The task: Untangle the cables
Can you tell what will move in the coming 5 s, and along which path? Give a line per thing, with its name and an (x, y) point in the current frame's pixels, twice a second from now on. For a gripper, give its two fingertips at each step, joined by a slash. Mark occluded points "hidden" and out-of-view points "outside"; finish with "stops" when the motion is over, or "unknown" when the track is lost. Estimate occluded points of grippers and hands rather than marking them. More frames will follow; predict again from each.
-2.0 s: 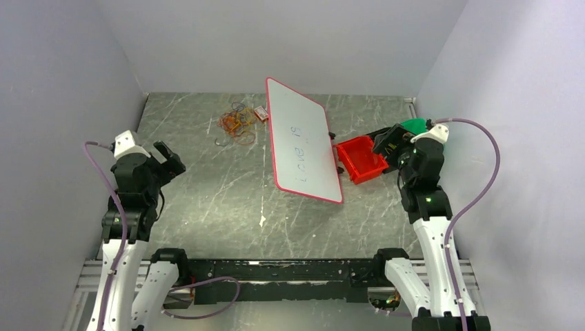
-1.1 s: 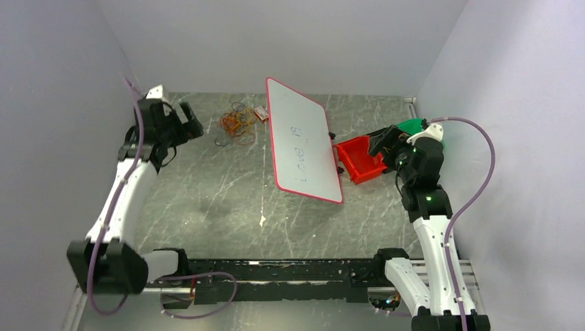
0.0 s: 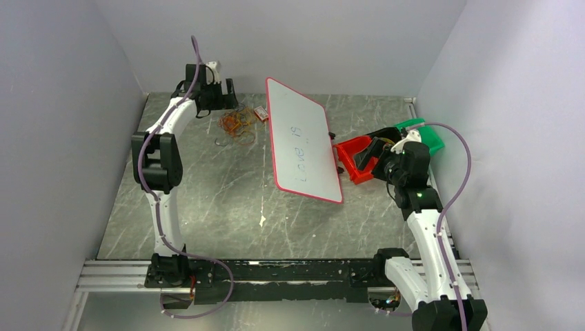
tangle of orange and dark cables: (237, 123) (237, 123) (237, 123) (237, 123) (237, 123) (236, 124) (228, 107) (222, 121) (217, 158) (216, 172) (216, 173)
long yellow cable: (239, 123) (239, 123) (239, 123) (239, 123) (239, 123) (239, 123) (231, 109) (226, 121) (222, 155) (219, 168) (219, 168)
robot's left gripper: (220, 107)/(240, 106) (222, 103)/(242, 103) (225, 107)/(243, 108) (224, 113)/(243, 114) (228, 122)/(244, 123) (233, 124)/(237, 124) (227, 106)/(228, 106) (220, 118)/(221, 118) (210, 161)/(211, 161) (212, 169)/(213, 169) (209, 168)/(210, 168)

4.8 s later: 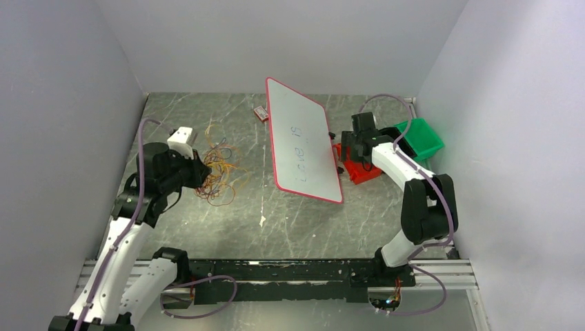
red-framed whiteboard: (303, 142) (303, 142) (303, 142) (303, 142) (303, 142) (295, 143) (265, 135) (240, 121) (219, 108) stops
tangle of orange and dark cables: (216, 173) (215, 172) (214, 172) (214, 172) (214, 172) (202, 156) (193, 155) (191, 156) (191, 158) (193, 162) (193, 163)
long yellow cable: (219, 168) (219, 168) (218, 167) (218, 166) (218, 166) (205, 150) (197, 149) (196, 152) (195, 155) stops
coiled yellow cable: hidden hidden hidden hidden hidden (384, 166) hidden hidden (287, 176) (287, 176) hidden
red plastic bin: (362, 159) (362, 159) (362, 159) (362, 159) (360, 160) (350, 164) (319, 169) (286, 162) (257, 155) stops
black plastic bin: (390, 148) (390, 148) (390, 148) (390, 148) (389, 150) (383, 162) (354, 174) (318, 174) (286, 172) stops
green plastic bin: (420, 139) (420, 139) (420, 139) (420, 139) (419, 141) (417, 160) (389, 180) (352, 186) (318, 189) stops
robot's left gripper: (210, 169)/(211, 169) (209, 169)/(210, 169) (207, 169)/(208, 169) (207, 169)/(208, 169) (207, 169)/(208, 169) (195, 154)/(196, 154) (185, 149)/(186, 149) (186, 151)/(187, 151) (184, 152)/(185, 153) (187, 156)/(188, 156) (188, 158)/(189, 158)
robot's right gripper: (347, 158)/(368, 159) (342, 159)/(365, 159) (363, 143)/(389, 147) (362, 151)/(387, 151) (358, 154)/(382, 154) (346, 162)/(371, 164) (316, 169)/(340, 173) (277, 165)/(299, 172) (254, 157)/(276, 162) (265, 172)/(286, 160) (268, 184)/(279, 173)

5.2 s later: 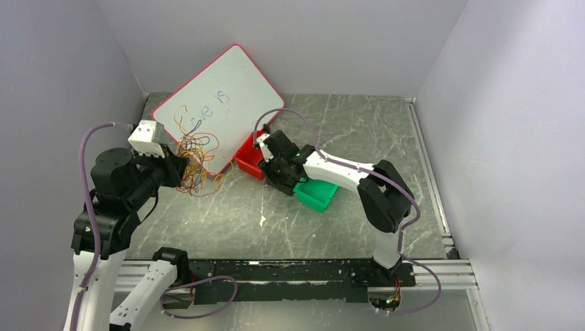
coiled yellow cable: hidden hidden hidden (319, 175) (318, 173) (318, 172) (318, 172) (319, 173) (321, 176) (327, 160) (331, 149)
red plastic bin: (256, 155) (273, 152) (300, 147) (322, 146) (328, 144) (328, 144) (328, 144) (335, 147) (347, 154) (359, 153) (365, 151)
black plastic bin: (286, 172) (294, 177) (309, 176) (316, 173) (318, 170) (318, 169) (318, 169) (319, 170) (321, 172) (327, 157) (332, 146)
green plastic bin: (318, 189) (318, 205) (320, 209) (310, 204) (307, 200) (307, 198) (307, 198) (301, 195) (290, 190) (295, 160) (299, 142)
robot's right gripper: (272, 183)/(280, 176) (274, 181)/(275, 180) (286, 173)/(288, 172) (297, 160)/(299, 161) (292, 151)/(306, 157) (295, 150)/(314, 147) (299, 175)/(315, 162) (300, 182)/(310, 173) (296, 170)/(300, 168) (311, 146)/(316, 145) (317, 129)/(322, 130)

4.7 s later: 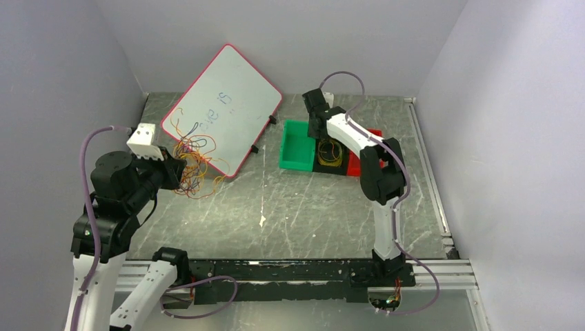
tangle of orange and dark cables: (191, 166) (199, 166) (215, 169) (234, 179) (254, 188) stops
long yellow cable: (195, 162) (201, 163) (218, 167) (239, 176) (261, 185) (266, 187) (266, 187) (267, 185) (268, 183) (267, 180) (266, 172)
robot's left gripper: (185, 160)/(186, 160) (191, 160)/(192, 160) (214, 162)/(215, 162) (253, 172)/(257, 173) (240, 175)/(253, 179) (233, 184)/(244, 186) (234, 186)/(244, 188) (232, 188)/(242, 190) (227, 179)/(241, 180) (235, 171)/(254, 178) (251, 174)/(266, 184)
robot's right gripper: (314, 136)/(319, 136) (313, 126)/(323, 128) (322, 128)/(338, 131) (327, 165)/(344, 166) (308, 185)/(323, 184) (285, 195)/(298, 193) (280, 195)/(289, 195) (283, 193)/(283, 193) (282, 175)/(282, 175) (275, 158)/(275, 158) (269, 147)/(269, 147)

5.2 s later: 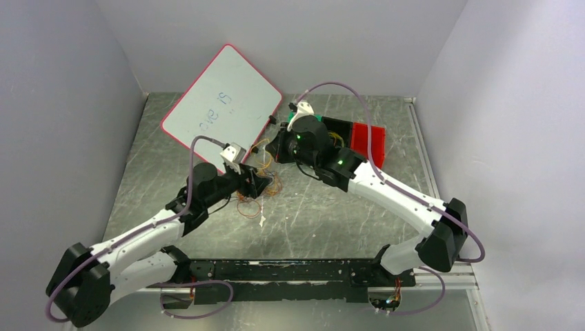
long yellow cable: (265, 167) (267, 155) (269, 143) (289, 140) (305, 138) (323, 136) (336, 127) (340, 126) (341, 118) (345, 98) (342, 120)
robot's left gripper: (259, 170)/(272, 179) (267, 182)/(275, 189) (266, 191)/(273, 196) (261, 196)/(269, 200) (256, 184)/(266, 190) (246, 173)/(260, 179) (237, 171)/(254, 177) (236, 172)/(253, 178) stops
robot's right gripper: (267, 147)/(268, 147) (272, 131)/(272, 131) (278, 110)/(278, 110) (301, 97)/(301, 97) (320, 106)/(320, 106) (342, 86)/(343, 86) (359, 72)/(360, 73) (361, 68)/(361, 68) (362, 55)/(362, 55) (366, 50)/(366, 50) (363, 64)/(363, 64)

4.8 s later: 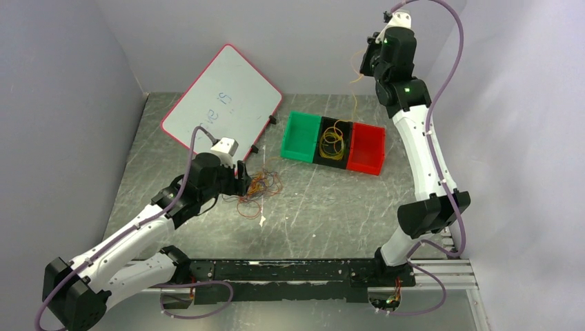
long yellow cable: (343, 117) (340, 125) (338, 133) (336, 141) (334, 148) (334, 149) (334, 149) (334, 149) (334, 149) (333, 148) (332, 142)
robot's right gripper: (366, 56)/(367, 56) (359, 68)/(360, 68) (350, 93)/(351, 93) (341, 115)/(341, 115) (335, 130)/(336, 130) (336, 119)/(345, 120) (344, 154)/(355, 157) (342, 164)/(351, 169) (340, 167)/(347, 171) (343, 168)/(345, 168) (342, 143)/(343, 143)

